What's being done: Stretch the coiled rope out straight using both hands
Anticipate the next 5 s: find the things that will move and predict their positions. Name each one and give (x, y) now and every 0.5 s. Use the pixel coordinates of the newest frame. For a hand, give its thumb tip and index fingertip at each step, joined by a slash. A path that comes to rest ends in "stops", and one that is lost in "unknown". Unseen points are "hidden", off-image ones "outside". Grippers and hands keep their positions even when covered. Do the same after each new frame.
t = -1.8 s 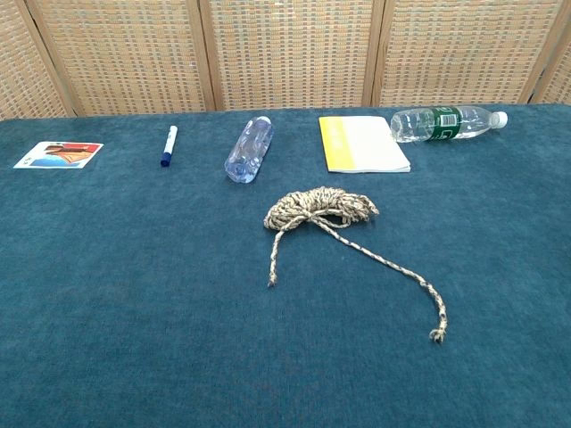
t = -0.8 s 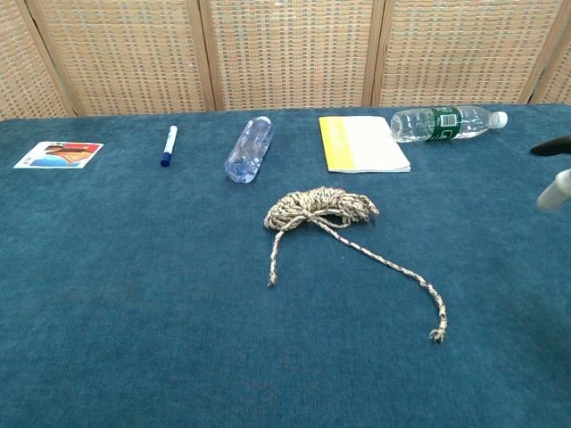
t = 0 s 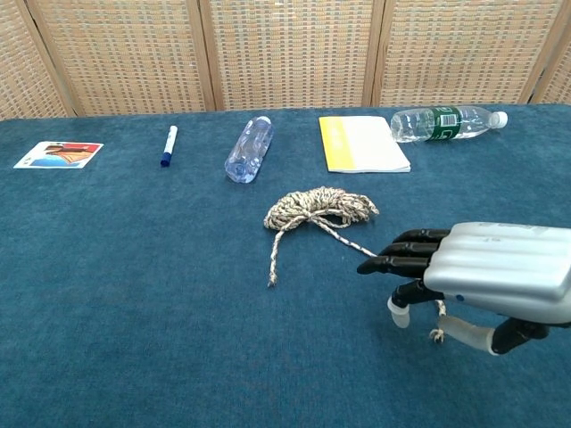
right robot hand: (442, 322)/(402, 324) (433, 336)/(406, 345) (465, 314)/(440, 322) (480, 293)/(457, 300) (475, 260)/(453, 265) (455, 257)/(435, 243) (427, 263)/(414, 245) (424, 267)/(413, 251) (427, 271)/(418, 256) (427, 267)/(423, 259) (422, 263)/(419, 257)

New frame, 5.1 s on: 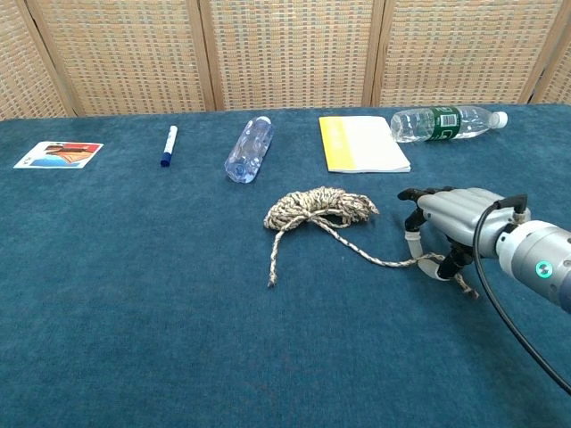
left robot hand: outside (71, 235)/(115, 177) (172, 246)/(209, 211) (240, 260)/(271, 240) (257, 270)/(282, 255) (267, 275)/(286, 266) (272, 275)/(284, 271) (275, 276)/(284, 272) (273, 278)/(281, 275) stops
right robot hand: (421, 262)/(418, 256) (415, 262)/(410, 256) (412, 260)/(409, 255) stops

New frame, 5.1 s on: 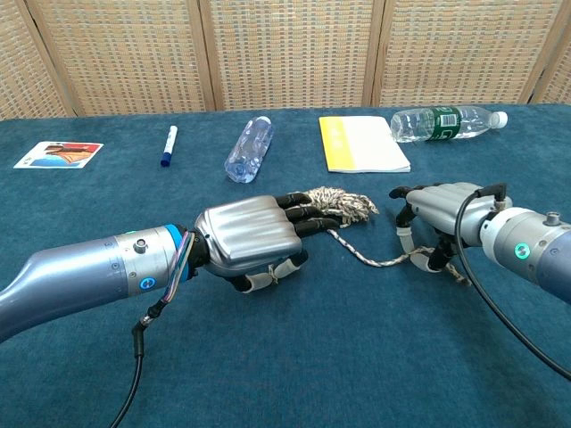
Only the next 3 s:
coiled beige rope: (327, 215) (326, 214) (313, 221) (306, 217) (296, 218) stops
left robot hand: (269, 278)/(277, 274) (253, 259)/(260, 255) (195, 216)/(202, 211) (118, 182)/(123, 178) (71, 176)/(76, 171) (55, 191)/(110, 105) outside
right robot hand: (413, 257)/(409, 251) (418, 253)/(414, 247) (428, 241)/(425, 235) (464, 213)/(460, 207) (512, 193)/(508, 187) (507, 215)/(462, 128) (567, 179)/(523, 61)

